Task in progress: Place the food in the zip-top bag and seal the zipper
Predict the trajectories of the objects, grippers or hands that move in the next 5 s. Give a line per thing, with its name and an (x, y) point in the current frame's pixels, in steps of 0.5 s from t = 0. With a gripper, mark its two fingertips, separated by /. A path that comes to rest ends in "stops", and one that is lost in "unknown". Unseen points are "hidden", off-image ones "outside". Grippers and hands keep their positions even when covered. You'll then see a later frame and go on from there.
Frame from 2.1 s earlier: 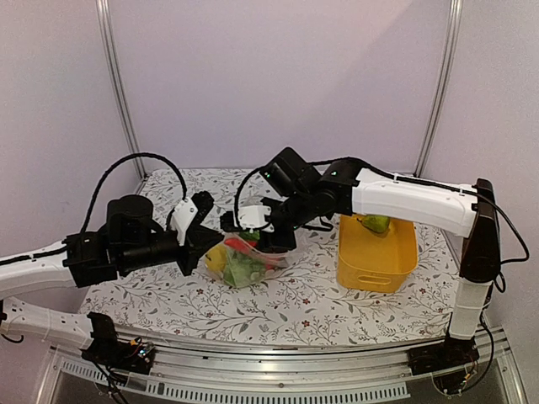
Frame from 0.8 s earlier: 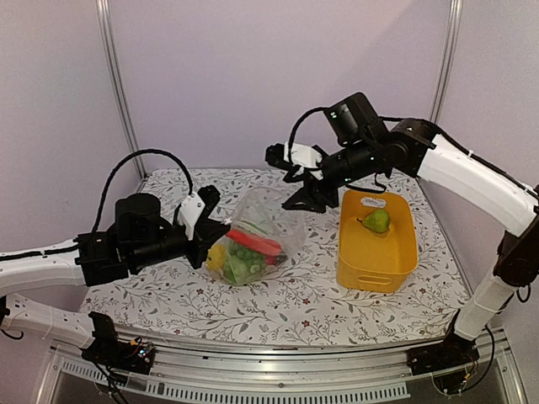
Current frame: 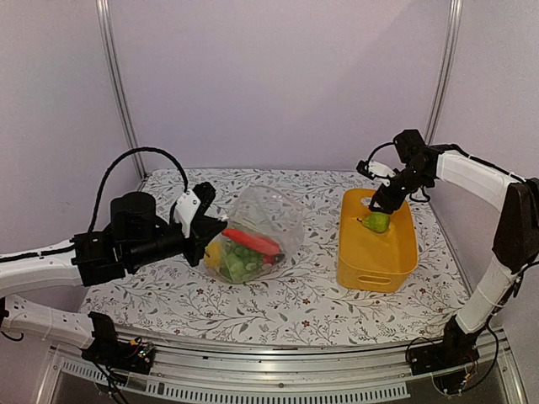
green pear: (376, 221) (376, 222) (375, 223) (375, 223) (377, 224) (366, 183) (334, 190) (301, 205) (271, 223) (273, 234) (282, 239)
white zipper slider: (223, 217) (222, 216) (222, 216) (222, 216) (222, 216) (227, 218) (229, 214) (231, 211) (232, 210) (230, 211) (228, 213)
robot's left gripper: (225, 223)/(225, 223) (224, 223)/(224, 223) (224, 223)/(224, 223) (225, 223)/(225, 223) (225, 223)/(225, 223) (228, 225)/(228, 225) (234, 213)/(234, 213) (233, 215)/(233, 215) (233, 217)/(233, 217) (232, 219)/(232, 219) (228, 220)/(228, 220)
robot's right gripper: (372, 208)/(381, 195) (375, 220)/(385, 206) (375, 225)/(386, 209) (375, 227)/(385, 212) (379, 228)/(389, 214) (371, 189)/(380, 176) (331, 187)/(331, 169) (299, 212)/(299, 194) (277, 227)/(277, 208) (270, 251)/(272, 223) (301, 216)/(309, 185)

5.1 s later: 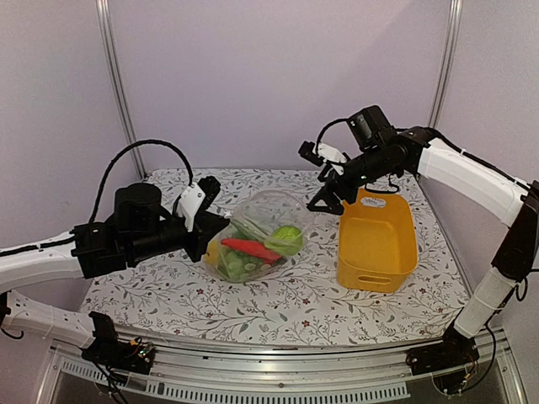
clear zip-top bag: (258, 236) (258, 237) (258, 239) (258, 241) (257, 241) (261, 237) (266, 244) (270, 247) (272, 250) stops
green pear: (285, 241) (285, 243) (285, 247) (284, 250) (283, 251) (290, 236) (298, 240) (298, 251) (297, 259) stops
red-orange carrot: (251, 248) (251, 249) (250, 251) (250, 252) (250, 251) (257, 250) (267, 255) (264, 259) (261, 260) stops
green grapes: (240, 263) (239, 263) (238, 263) (237, 263) (237, 263) (248, 270) (256, 276) (252, 276) (248, 275) stops
yellow lemon: (213, 252) (213, 251) (214, 251) (214, 251) (214, 250) (223, 265) (230, 269) (229, 265) (228, 262) stops
green cucumber: (248, 232) (249, 232) (251, 233) (252, 233) (251, 232) (253, 234) (261, 238) (264, 241) stops
small red fruit: (267, 260) (266, 261) (265, 264) (264, 266) (264, 265) (277, 267) (285, 272) (280, 277) (275, 280) stops
robot's left gripper: (228, 221)/(228, 221) (228, 221)/(228, 221) (228, 220)/(228, 220) (230, 219)/(230, 219) (230, 218)/(230, 218) (222, 210)/(229, 218) (231, 213)/(239, 223) (237, 219)/(237, 219) stops
robot's right gripper: (308, 209)/(319, 182) (307, 215)/(310, 202) (320, 198)/(321, 197) (318, 245)/(315, 221) (291, 252)/(289, 236) (297, 224)/(297, 224) (301, 227)/(301, 227) (300, 232)/(300, 209) (266, 211)/(265, 173) (245, 216)/(244, 195) (234, 222)/(234, 206)

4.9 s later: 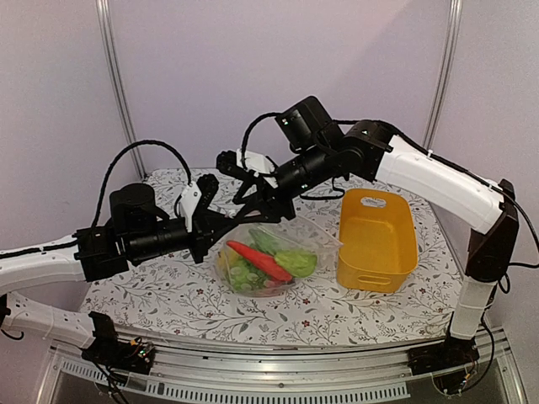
clear zip-top bag: (272, 252) (272, 252) (272, 252) (270, 253) (264, 255) (259, 252) (257, 250) (257, 250) (256, 246) (255, 220) (262, 203)
green pear: (296, 263) (296, 263) (296, 263) (294, 263) (287, 265) (283, 260) (282, 257) (281, 258) (279, 254) (273, 231) (284, 205)
red-orange carrot: (260, 261) (260, 261) (260, 262) (258, 261) (251, 260) (247, 258) (247, 257) (247, 257) (245, 252) (246, 221) (257, 205)
green grapes: (246, 274) (246, 274) (246, 275) (244, 275) (239, 274) (237, 272) (237, 271) (236, 271) (234, 266) (230, 238) (240, 213)
yellow lemon: (227, 260) (227, 260) (227, 260) (228, 259) (229, 258) (227, 256) (227, 255) (226, 255) (227, 251) (233, 229) hidden
green cucumber: (266, 243) (266, 243) (266, 243) (265, 244) (261, 247) (258, 244) (256, 242) (256, 242) (256, 238) (260, 216) (258, 196)
small red fruit: (273, 281) (273, 281) (273, 282) (271, 282) (266, 283) (263, 282) (261, 281) (261, 281) (257, 277) (246, 255) (262, 217)
white zipper slider: (232, 213) (232, 212) (232, 212) (237, 215) (251, 219) (284, 228) (309, 235) (315, 238) (316, 238) (309, 222) (317, 194)
robot's left gripper: (237, 221)/(237, 221) (237, 221)/(237, 221) (237, 219)/(238, 221) (235, 219)/(235, 219) (222, 220)/(222, 220) (214, 216)/(214, 216) (212, 216)/(212, 216) (212, 216)/(212, 216) (210, 213)/(210, 213) (233, 153)/(233, 153) (244, 192)/(245, 193)
robot's right gripper: (235, 221)/(235, 204) (234, 218)/(234, 211) (233, 217)/(233, 214) (235, 216)/(235, 214) (254, 221)/(254, 218) (296, 228)/(296, 226) (315, 237)/(315, 235) (321, 241)/(321, 239) (331, 248)/(331, 241) (344, 182)/(348, 173) (352, 196)/(358, 186)

